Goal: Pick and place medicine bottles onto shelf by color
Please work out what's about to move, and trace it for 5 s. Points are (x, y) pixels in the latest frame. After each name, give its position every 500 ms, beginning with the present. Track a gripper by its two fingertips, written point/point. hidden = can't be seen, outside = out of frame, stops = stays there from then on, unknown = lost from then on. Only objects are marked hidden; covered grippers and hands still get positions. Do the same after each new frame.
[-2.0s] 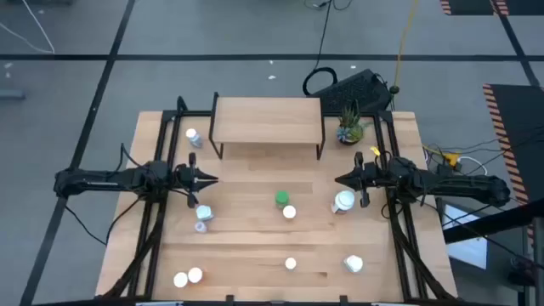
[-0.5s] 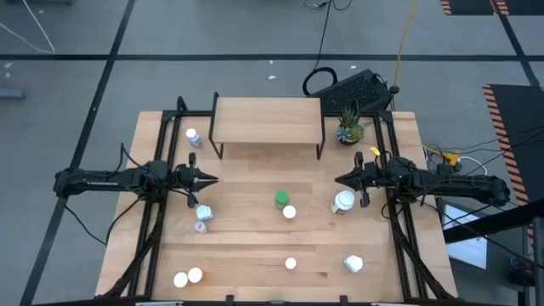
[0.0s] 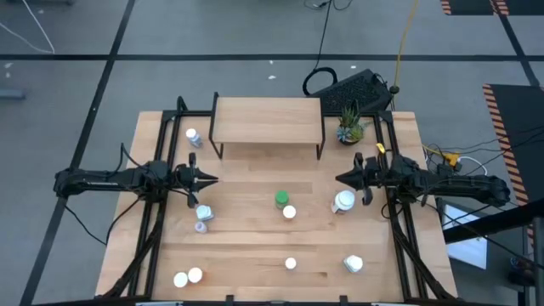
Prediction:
large white bottle with red label: (343, 202) (343, 202) (343, 202) (343, 202) (343, 202) (343, 202) (335, 192) (328, 182) (317, 153) (306, 100) (311, 99)
robot's left gripper: (219, 180)/(219, 182) (217, 165)/(218, 168) (213, 166)/(213, 169) (205, 161)/(204, 162) (219, 152)/(219, 154) (233, 148)/(238, 158) (241, 154)/(247, 165) (243, 151)/(248, 162) (240, 139)/(245, 149) (238, 135)/(244, 144) (238, 136)/(244, 145)
robot's right gripper: (334, 181)/(334, 181) (341, 151)/(341, 151) (360, 120)/(360, 120) (352, 118)/(352, 117) (321, 150)/(324, 139) (350, 205)/(342, 188) (352, 212)/(342, 194) (347, 207)/(341, 195) (316, 151)/(313, 136) (308, 101)/(310, 88) (309, 102)/(312, 90)

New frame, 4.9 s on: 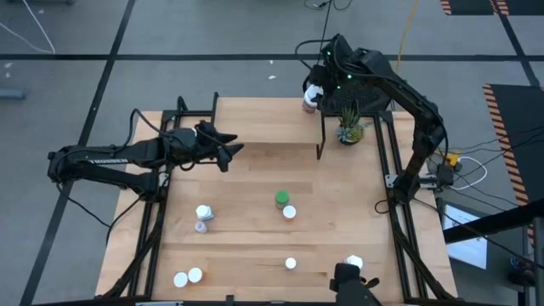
green-capped bottle: (281, 200) (281, 200) (281, 200) (281, 200) (282, 197) (283, 183) (284, 170) (295, 139) (305, 122) (310, 116) (310, 116)
robot's right gripper: (310, 102)/(313, 89) (309, 103)/(312, 89) (311, 94)/(317, 77) (287, 174)/(288, 157) (280, 207)/(277, 190) (279, 205)/(278, 191) (277, 185)/(278, 175) (293, 130)/(297, 120) (303, 114)/(310, 104) (304, 111)/(314, 101) (314, 190)/(312, 173)

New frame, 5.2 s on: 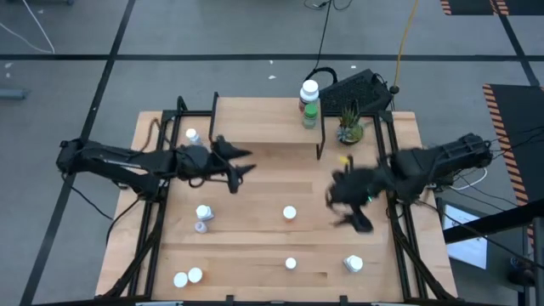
square white bottle: (353, 263) (351, 265) (349, 266) (347, 261) (344, 246) (343, 243) (341, 238) (338, 231) (333, 218) (325, 187) (317, 156)
robot's left gripper: (255, 156)/(260, 168) (271, 196)/(275, 207) (274, 194)/(278, 205) (274, 191)/(279, 201) (275, 191)/(279, 202) (275, 191)/(279, 202) (275, 190)/(280, 200) (279, 185)/(284, 197) (290, 154)/(296, 166) (285, 150)/(291, 162) (283, 144)/(289, 156)
robot's right gripper: (336, 229)/(330, 211) (360, 277)/(356, 260) (365, 281)/(363, 264) (352, 274)/(353, 257) (353, 246)/(355, 232) (347, 248)/(348, 233) (343, 253)/(341, 234) (341, 247)/(340, 234) (325, 209)/(324, 199) (305, 147)/(306, 137) (304, 134)/(305, 125)

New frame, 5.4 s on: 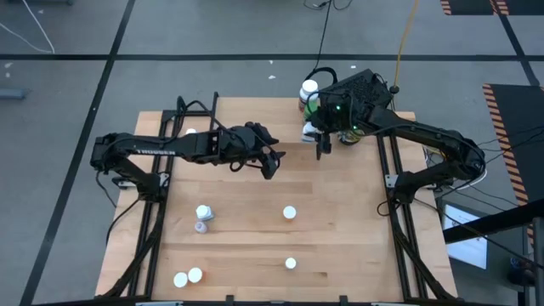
robot's left gripper: (279, 141)/(286, 152) (275, 140)/(282, 152) (215, 120)/(225, 129) (182, 107)/(195, 110) (186, 109)/(197, 114) (186, 114)/(192, 124) (185, 130)/(190, 141) (188, 129)/(192, 140) (192, 129)/(195, 140) (190, 134)/(193, 144) (189, 139)/(192, 147)
robot's right gripper: (304, 134)/(305, 121) (303, 127)/(305, 114) (305, 131)/(308, 118) (300, 133)/(303, 120) (299, 142)/(303, 131) (307, 148)/(308, 135) stops

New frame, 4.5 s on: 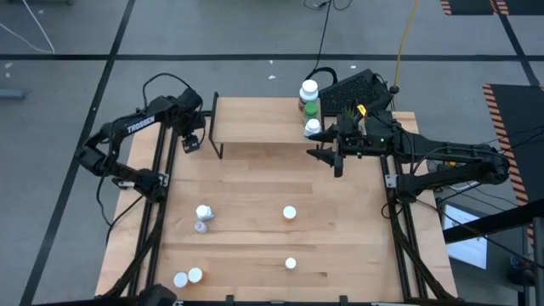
white bottle with blue label: (194, 138) (194, 137) (193, 132) (195, 112) (215, 106) (252, 104) (271, 110) (273, 113) stops
robot's left gripper: (190, 134)/(193, 144) (189, 139)/(192, 147) (184, 132)/(188, 141) (184, 103)/(190, 112) (209, 104)/(213, 113) (246, 99)/(249, 109) (265, 105)/(268, 115) (269, 107)/(272, 117) (270, 108)/(273, 120) (268, 99)/(275, 113) (264, 80)/(271, 94)
robot's right gripper: (307, 150)/(308, 138) (307, 149)/(308, 138) (307, 149)/(308, 139) (307, 153)/(308, 142) (309, 153)/(309, 143) (316, 150)/(317, 140) (318, 152)/(319, 143) (318, 152)/(319, 143) (318, 153)/(319, 143) (318, 153)/(319, 143) (318, 149)/(318, 138)

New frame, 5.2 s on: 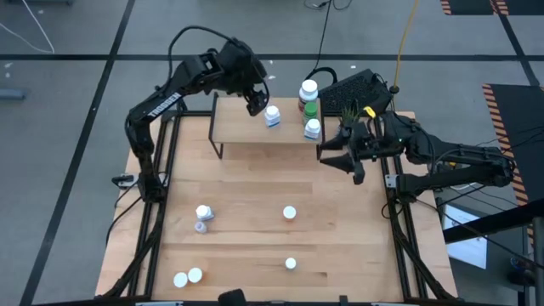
white bottle with blue label: (272, 116) (272, 116) (273, 116) (274, 116) (274, 116) (273, 115) (275, 110) (280, 108) (284, 106) stops
robot's left gripper: (263, 84)/(269, 98) (260, 87)/(267, 99) (267, 106)/(273, 118) (267, 102)/(274, 113) (270, 105)/(278, 118) (275, 110)/(279, 118) (281, 103)/(284, 113) (288, 95)/(291, 104) (286, 97)/(289, 110) (274, 85)/(282, 104) (254, 110)/(263, 129)
robot's right gripper: (320, 160)/(317, 148) (321, 163)/(318, 150) (317, 156)/(315, 143) (316, 153)/(316, 140) (316, 145)/(316, 134) (316, 146)/(316, 134) (316, 145)/(316, 133) (316, 143)/(317, 132) (316, 143)/(317, 132) (306, 155)/(307, 144) (293, 204)/(289, 186)

